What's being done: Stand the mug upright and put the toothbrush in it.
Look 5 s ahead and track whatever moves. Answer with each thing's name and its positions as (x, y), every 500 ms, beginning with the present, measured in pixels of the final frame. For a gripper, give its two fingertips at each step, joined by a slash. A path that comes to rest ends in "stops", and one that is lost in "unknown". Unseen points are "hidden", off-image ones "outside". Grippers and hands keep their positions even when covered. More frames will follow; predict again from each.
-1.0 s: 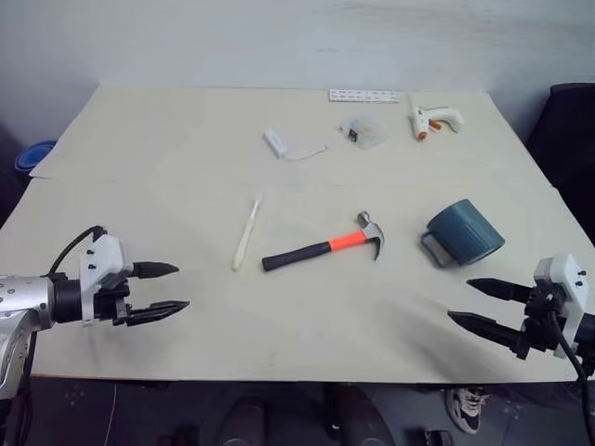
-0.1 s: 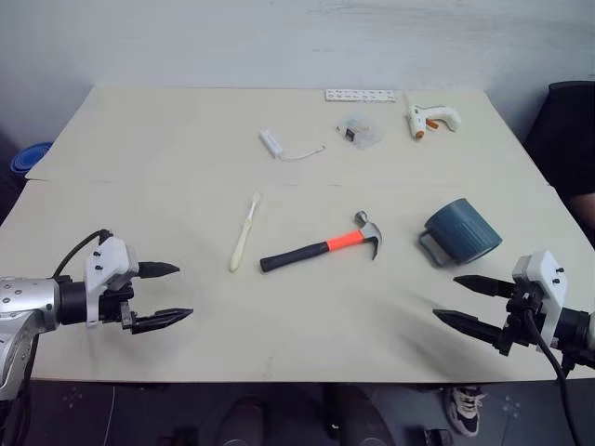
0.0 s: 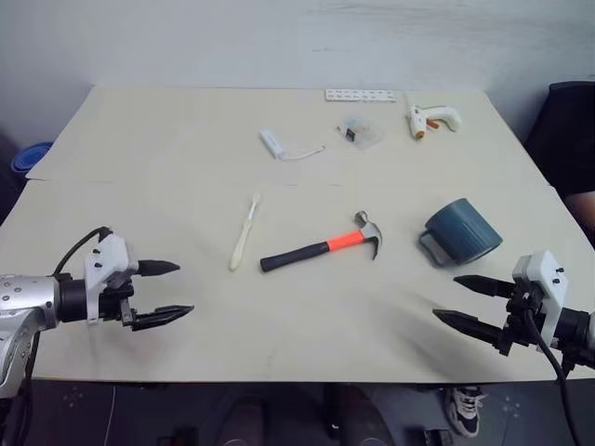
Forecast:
claw hammer with orange and black handle: (327, 245) (330, 245) (332, 245) (338, 246) (228, 258) (118, 269) (95, 274) hidden (86, 278) (86, 279) hidden
teal mug: (460, 232) (463, 234) (467, 232) (470, 234) (468, 233) (466, 232) (467, 232) (461, 231) (468, 227) (432, 213) (339, 184)
cream toothbrush: (244, 233) (246, 233) hidden (250, 231) (249, 231) (248, 231) (248, 230) (245, 231) hidden hidden (232, 234)
left gripper: (180, 268)/(194, 308) (289, 214)/(294, 259) (361, 232)/(357, 263) (353, 239)/(356, 251) (245, 243)/(250, 252) (136, 247)/(145, 253) (91, 209)/(126, 225) (229, 226)/(244, 267) (292, 239)/(297, 286) (290, 239)/(298, 284) (257, 220)/(271, 261)
right gripper: (453, 279)/(432, 310) (416, 260)/(395, 299) (388, 258)/(359, 293) (402, 265)/(371, 297) (371, 261)/(351, 299) (340, 256)/(331, 300) (372, 241)/(352, 274) (436, 248)/(409, 267) (438, 242)/(415, 256) (398, 227)/(386, 235) (322, 203)/(318, 209)

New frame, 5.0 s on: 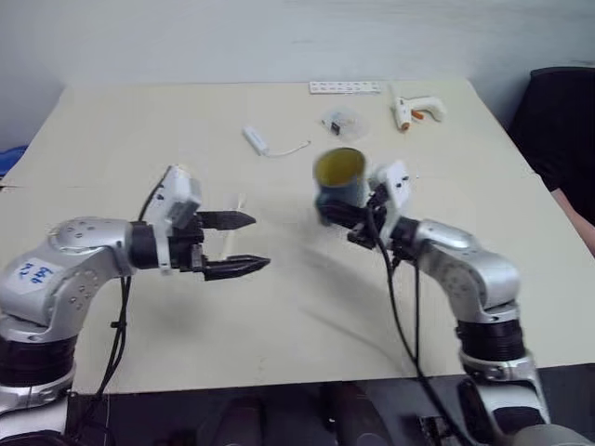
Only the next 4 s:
claw hammer with orange and black handle: hidden hidden (86, 278) (86, 279) (97, 272) (94, 274) (94, 274) (97, 271) hidden
teal mug: (339, 184) (317, 205) (305, 221) (303, 221) (311, 221) (311, 221) (312, 221) (311, 221) (304, 219)
cream toothbrush: (232, 234) (234, 233) (242, 231) (240, 231) (248, 230) (259, 134) (288, 92) (329, 159) (321, 213)
left gripper: (257, 220)/(271, 261) (237, 216)/(255, 254) (206, 202)/(232, 232) (244, 220)/(258, 225) (253, 218)/(259, 221) (262, 115)/(267, 118) (290, 68)/(295, 72) (318, 136)/(329, 147) (258, 144)/(282, 181)
right gripper: (322, 203)/(318, 209) (315, 225)/(307, 237) (329, 245)/(318, 261) (359, 242)/(353, 274) (372, 213)/(362, 245) (381, 201)/(362, 242) (383, 195)/(359, 239) (385, 200)/(361, 240) (403, 204)/(379, 243)

